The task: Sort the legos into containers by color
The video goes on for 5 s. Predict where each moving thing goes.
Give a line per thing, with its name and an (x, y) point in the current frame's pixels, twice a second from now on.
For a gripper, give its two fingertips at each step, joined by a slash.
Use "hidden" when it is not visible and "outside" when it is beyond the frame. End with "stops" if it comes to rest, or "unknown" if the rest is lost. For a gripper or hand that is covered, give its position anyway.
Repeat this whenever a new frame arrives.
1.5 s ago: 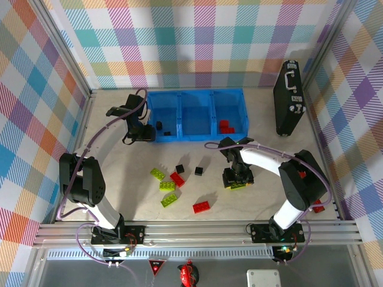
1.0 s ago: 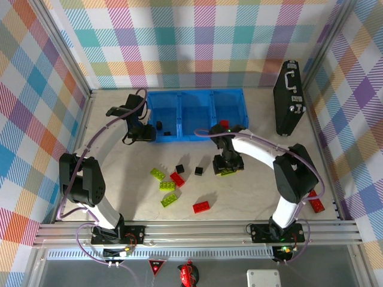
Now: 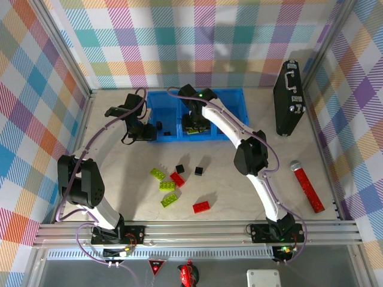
robot's left gripper: (145, 138)/(153, 138) (145, 138)/(153, 138) (146, 138)/(153, 138) (146, 138)/(153, 138) (146, 138)/(153, 138) (147, 138)/(154, 138) (154, 141)/(161, 141) (155, 160)/(164, 160) (163, 167)/(176, 171) (168, 170)/(181, 181) (171, 172)/(183, 184)
robot's right gripper: (189, 130)/(202, 129) (191, 125)/(204, 125) (189, 128)/(201, 128) (189, 131)/(203, 131) (189, 124)/(204, 124) (195, 129)/(210, 128) (202, 150)/(216, 148) (211, 164)/(226, 162) (218, 168)/(233, 166) (222, 171)/(237, 170) (223, 173)/(239, 172)

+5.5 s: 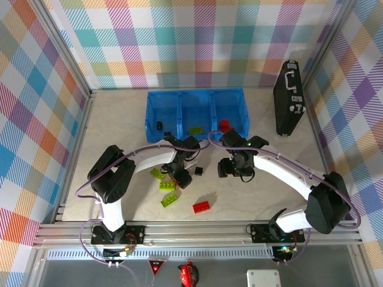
robot's left gripper: (171, 173)/(182, 184) (171, 174)/(181, 184) (175, 168)/(184, 177) (183, 158)/(191, 168) (204, 133)/(215, 140) (220, 123)/(232, 125) (225, 122)/(237, 122) (227, 123)/(238, 124) stops
robot's right gripper: (223, 174)/(239, 173) (224, 173)/(239, 173) (225, 168)/(239, 169) (220, 164)/(234, 166) (239, 160)/(253, 165) (249, 169)/(262, 175) (254, 174)/(266, 181) (256, 178)/(269, 185) stops

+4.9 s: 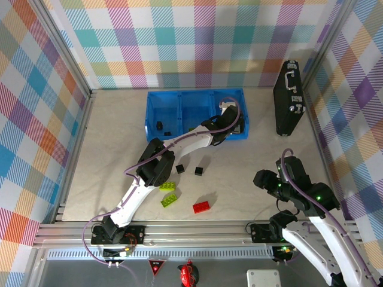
robot's left gripper: (227, 123)/(240, 123) (227, 121)/(241, 121) (225, 113)/(239, 114) (202, 116)/(218, 121) (162, 127)/(180, 129) (140, 144)/(159, 142) (127, 147)/(145, 144) stops
robot's right gripper: (257, 178)/(270, 185) (257, 177)/(270, 184) (254, 178)/(266, 184) (242, 176)/(253, 181) (226, 175)/(238, 179) (210, 185)/(224, 184) (196, 202)/(212, 198) (193, 209)/(209, 205) stops

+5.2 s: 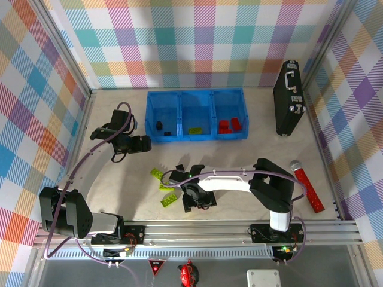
red lego brick: (200, 203) (200, 201) (205, 198) (216, 194) (226, 186) (238, 168) (242, 139) (237, 123) (233, 113) (229, 111) (227, 114)
robot's left gripper: (127, 148)/(146, 146) (127, 148)/(146, 146) (127, 148)/(146, 146) (126, 148)/(146, 146) (126, 148)/(143, 146) (126, 148)/(143, 146) (126, 142)/(144, 140) (126, 145)/(145, 143) (127, 144)/(144, 143) (123, 144)/(141, 142) (118, 143)/(136, 140)
robot's right gripper: (192, 209)/(208, 206) (192, 205)/(207, 201) (202, 199)/(215, 196) (212, 196)/(220, 195) (221, 189)/(228, 189) (235, 169)/(243, 169) (240, 139)/(247, 140) (232, 122)/(239, 122) (230, 113)/(236, 113) (225, 112)/(231, 112) (223, 114)/(232, 114)

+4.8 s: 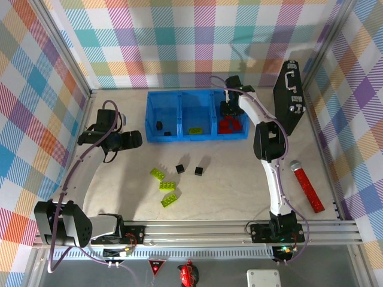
small black lego brick: (180, 169) (180, 169) (180, 169) (180, 169) (180, 169) (180, 169) (180, 169) (180, 169) (180, 169) (178, 163) (176, 157)
robot's left gripper: (119, 143)/(137, 140) (118, 144)/(135, 140) (122, 145)/(138, 143) (132, 148)/(147, 146) (149, 154)/(163, 152) (160, 160)/(173, 158) (172, 164)/(184, 163) (175, 168)/(184, 166) (176, 169)/(183, 168) (177, 168)/(184, 167) (178, 159)/(184, 159)
robot's right gripper: (224, 114)/(231, 114) (224, 111)/(235, 110) (228, 125)/(239, 126) (233, 136)/(245, 138) (235, 143)/(247, 144) (238, 143)/(250, 144) (239, 142)/(251, 142) (239, 141)/(251, 142) (238, 143)/(250, 144) stops

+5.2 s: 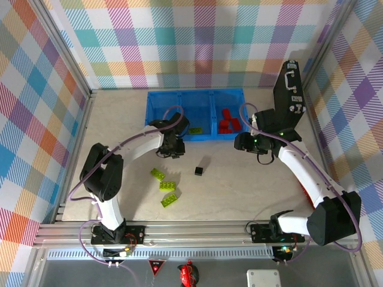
small black lego brick: (175, 155) (166, 137) (162, 126) (165, 126) (166, 126) (167, 126) (167, 126) (167, 126) hidden (167, 126) (167, 126)
robot's left gripper: (172, 154)/(178, 153) (157, 139)/(163, 138) (161, 124)/(167, 123) (163, 128)/(168, 127) (163, 127)/(169, 126) (163, 125)/(170, 124) (162, 125)/(169, 123) (162, 130)/(169, 129) (175, 147)/(183, 147) (187, 160)/(196, 161) (190, 167)/(201, 167)
robot's right gripper: (237, 144)/(247, 146) (231, 144)/(243, 146) (230, 145)/(242, 147) (229, 145)/(241, 147) (227, 146)/(239, 148) (225, 148)/(237, 149) (224, 149)/(236, 150) (224, 149)/(235, 150) (227, 150)/(239, 151) (230, 148)/(242, 149) (231, 150)/(243, 151)

